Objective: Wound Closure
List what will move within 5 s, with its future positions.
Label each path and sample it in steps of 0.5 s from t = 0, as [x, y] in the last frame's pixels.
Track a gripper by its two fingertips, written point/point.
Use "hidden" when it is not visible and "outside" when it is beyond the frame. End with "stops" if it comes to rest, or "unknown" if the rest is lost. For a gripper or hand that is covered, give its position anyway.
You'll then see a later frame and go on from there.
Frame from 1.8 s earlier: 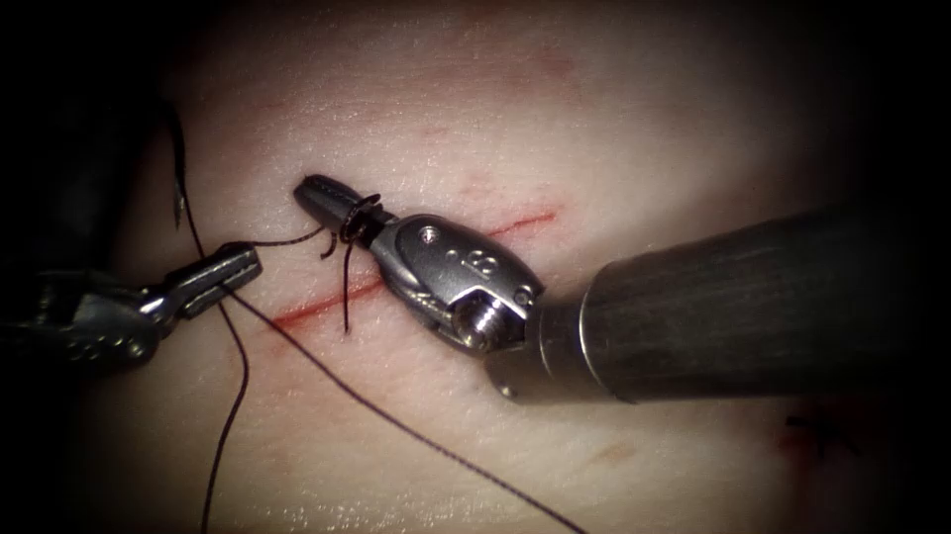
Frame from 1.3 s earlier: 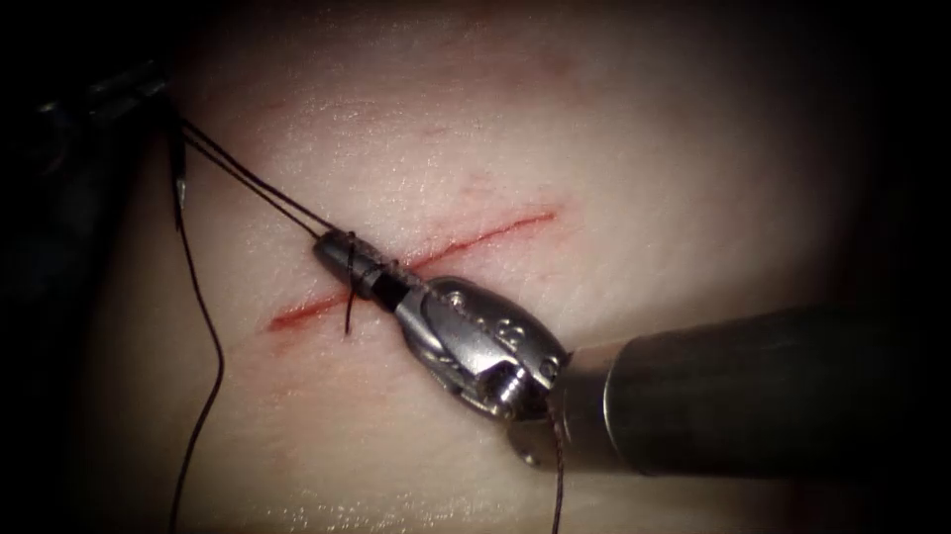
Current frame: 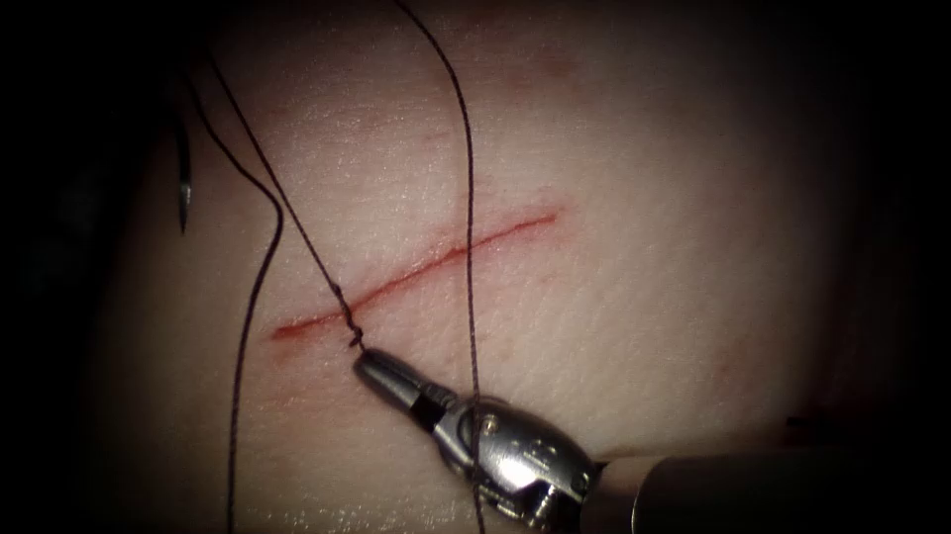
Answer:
black suture thread: [324, 274] [334, 274] [345, 274] [364, 274] [364, 260] [334, 334] [253, 334] [266, 315] [280, 297] [303, 306] [330, 306]
left gripper: outside outside outside outside [263, 65]/[270, 86] [297, 246]/[302, 270] [287, 359]/[291, 384] [299, 390]/[303, 414] [312, 422]/[315, 445] [314, 408]/[316, 429] [315, 391]/[316, 410]
right gripper: [358, 365]/[366, 353] [362, 370]/[370, 358] [363, 389]/[377, 366] [349, 464]/[392, 389] [441, 398]/[447, 384] [461, 309]/[468, 294] [300, 298]/[303, 282] [221, 288]/[223, 271] [142, 278]/[143, 261] [134, 263]/[136, 247] [227, 271]/[227, 256]

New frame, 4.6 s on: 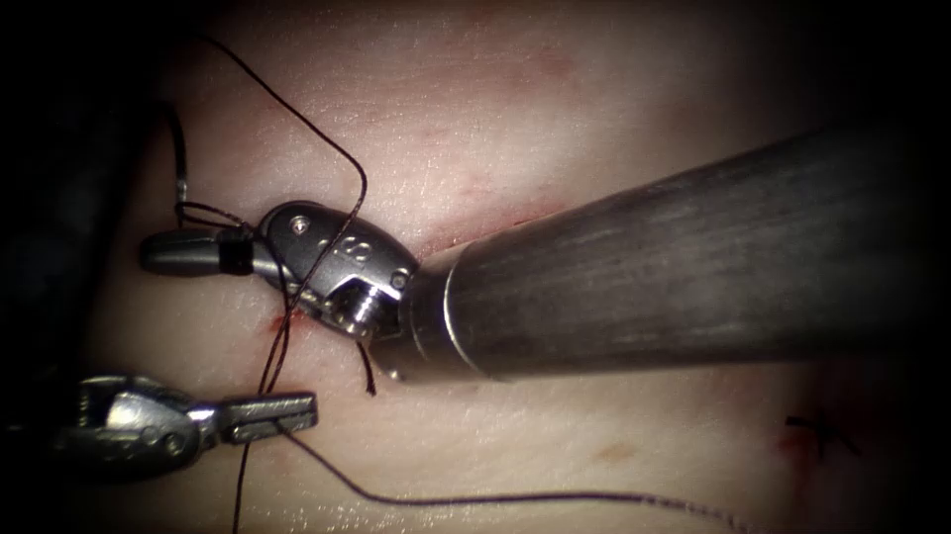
black suture thread: [309, 311] [336, 304] [345, 304] [344, 306] [342, 308] [341, 309] [339, 309] [341, 311] [337, 282] [346, 274] [349, 274]
left gripper: [314, 399]/[315, 420] [315, 389]/[316, 408] [351, 386]/[352, 406] [339, 360]/[340, 380] [328, 334]/[328, 354] [316, 320]/[316, 339] [306, 322]/[306, 340] [312, 340]/[312, 358] [341, 452]/[342, 472] outside outside
right gripper: [143, 260]/[144, 243] [248, 274]/[248, 260] [291, 295]/[290, 279] [314, 325]/[310, 310] [337, 355]/[330, 342] [358, 392]/[327, 363] [379, 435]/[306, 372] [350, 390]/[327, 369] [340, 340]/[328, 326] [325, 303]/[313, 288] [309, 284]/[297, 269]

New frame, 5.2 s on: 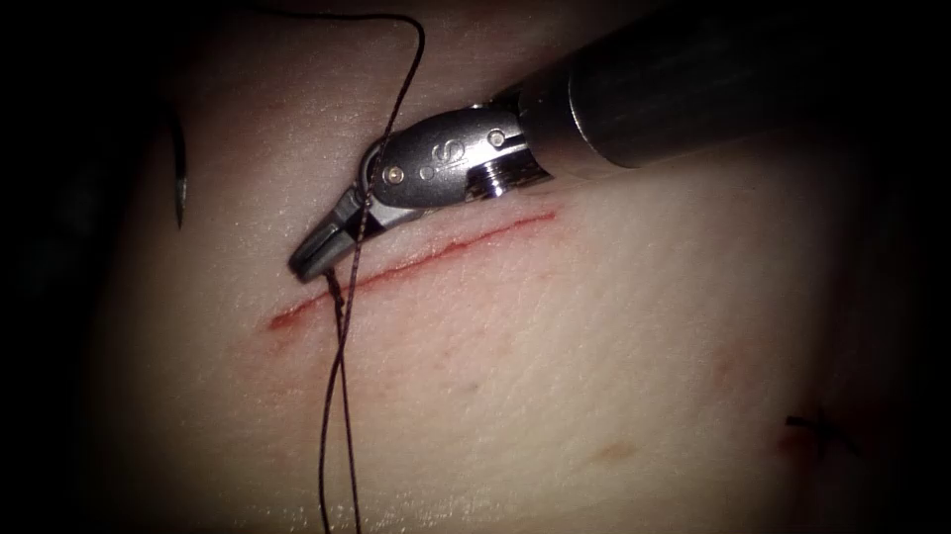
black suture thread: [348, 274] [351, 274] [349, 274] [340, 297] [327, 309] [329, 311] [331, 313] [334, 318] [311, 313] [288, 309] [286, 305]
left gripper: outside outside outside outside outside outside outside [447, 513]/[444, 532] [410, 446]/[409, 471] [374, 390]/[374, 419] [359, 392]/[359, 422]
right gripper: [303, 280]/[291, 266] [306, 282]/[294, 267] [300, 266]/[290, 251] [302, 286]/[254, 203] [366, 239]/[346, 145] [247, 281]/[228, 194] [173, 321]/[157, 266] [169, 369]/[157, 346] [220, 388]/[210, 372] [259, 402]/[248, 368] [213, 388]/[203, 352]

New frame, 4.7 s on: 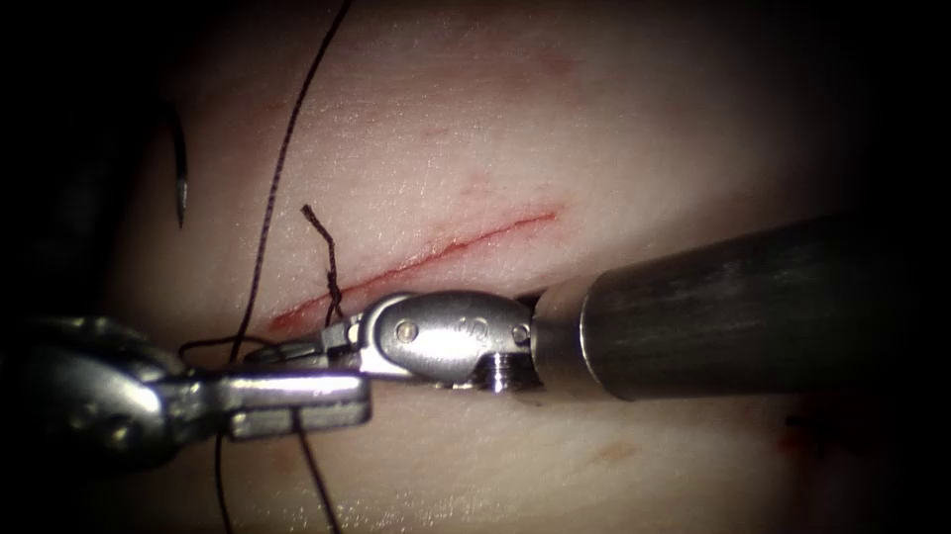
black suture thread: [282, 309] [289, 303] [293, 303] [294, 314] [309, 317] [323, 317] [327, 317] [327, 317] [324, 313] [327, 310] [345, 311]
left gripper: [367, 386]/[367, 415] [355, 395]/[355, 425] [343, 370]/[343, 401] [331, 280]/[331, 309] [337, 268]/[337, 293] [345, 260]/[345, 284] [357, 260]/[357, 284] [371, 262]/[371, 286] [378, 296]/[378, 319] [397, 327]/[396, 353] [398, 269]/[398, 294]
right gripper: [259, 408]/[247, 357] [190, 379]/[182, 349] [151, 387]/[145, 372] [172, 471]/[167, 456] [216, 484]/[207, 468] [262, 476]/[254, 459] [277, 465]/[270, 448] [279, 456]/[275, 438] [285, 446]/[282, 430] [290, 426]/[291, 393] [235, 474]/[220, 405]

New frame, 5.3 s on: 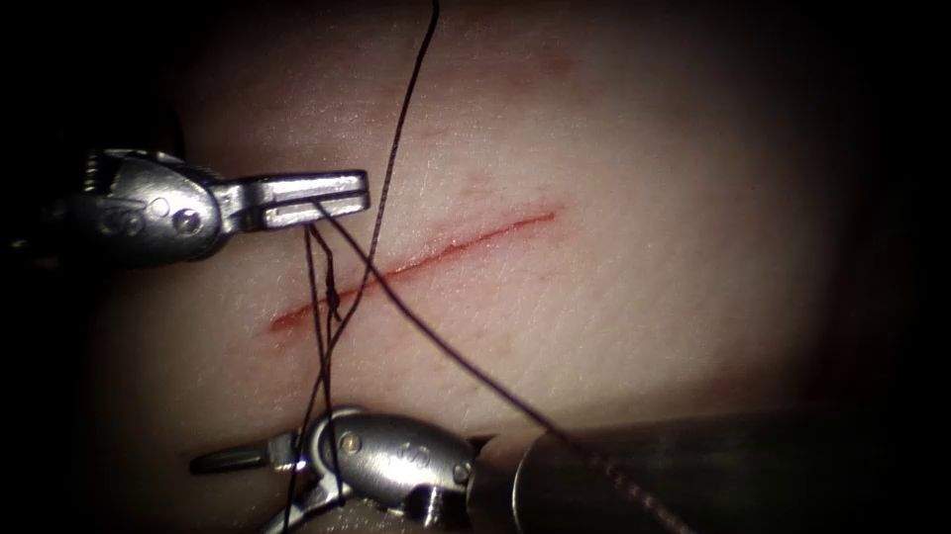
black suture thread: [357, 311] [374, 309] [391, 306] [402, 302] [403, 297] [404, 294] [403, 294] [402, 294] [410, 295] [426, 294] [428, 287]
left gripper: [366, 179]/[367, 203] [367, 194]/[370, 217] [368, 209]/[373, 232] [369, 212]/[375, 234] [372, 196]/[378, 217] [389, 183]/[396, 205] [431, 172]/[438, 197] [472, 162]/[480, 190] [537, 170]/[543, 198] [585, 195]/[586, 218] [529, 200]/[529, 218]
right gripper: [260, 532]/[192, 466] [299, 506]/[254, 457] [338, 478]/[316, 449] [349, 440]/[343, 422] [317, 387]/[316, 370] [298, 355]/[300, 335] [297, 357]/[301, 326] [295, 359]/[301, 317] [287, 386]/[291, 325] [291, 411]/[296, 333] [333, 352]/[352, 291]

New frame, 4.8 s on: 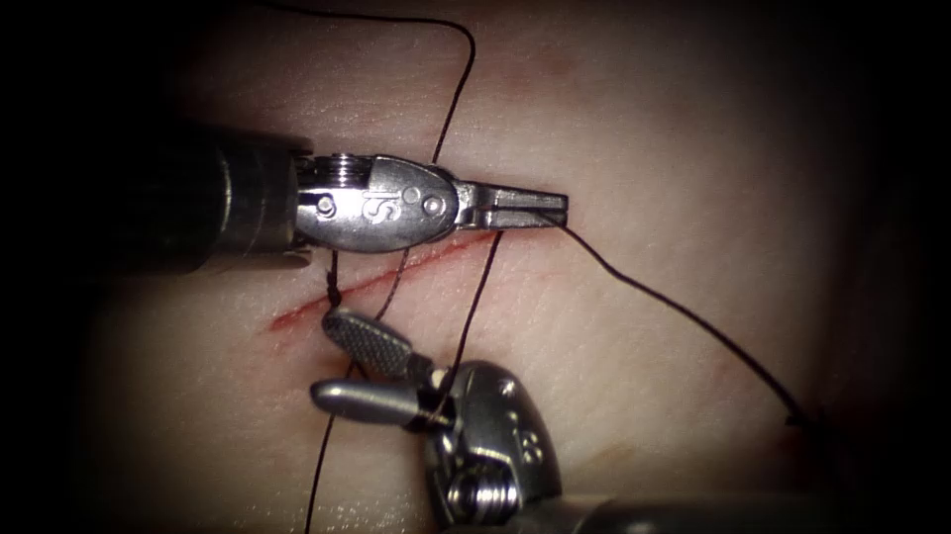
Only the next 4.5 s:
black suture thread: [431, 289] [423, 285] [398, 279] [379, 289] [339, 285] [349, 288] stops
left gripper: [566, 202]/[566, 221] [474, 197]/[474, 214] [370, 199]/[374, 215] [350, 256]/[356, 274] [333, 311]/[339, 329] [318, 319]/[324, 340] [319, 335]/[325, 355] [326, 346]/[332, 366] [329, 350]/[335, 370] [326, 354]/[333, 374]
right gripper: [312, 392]/[328, 316] [364, 292]/[386, 254] [386, 251]/[403, 233] [349, 267]/[371, 222] [293, 349]/[294, 267] [319, 314]/[339, 231] [326, 276]/[343, 219] [325, 246]/[343, 207] [299, 250]/[332, 198] [279, 235]/[299, 205]

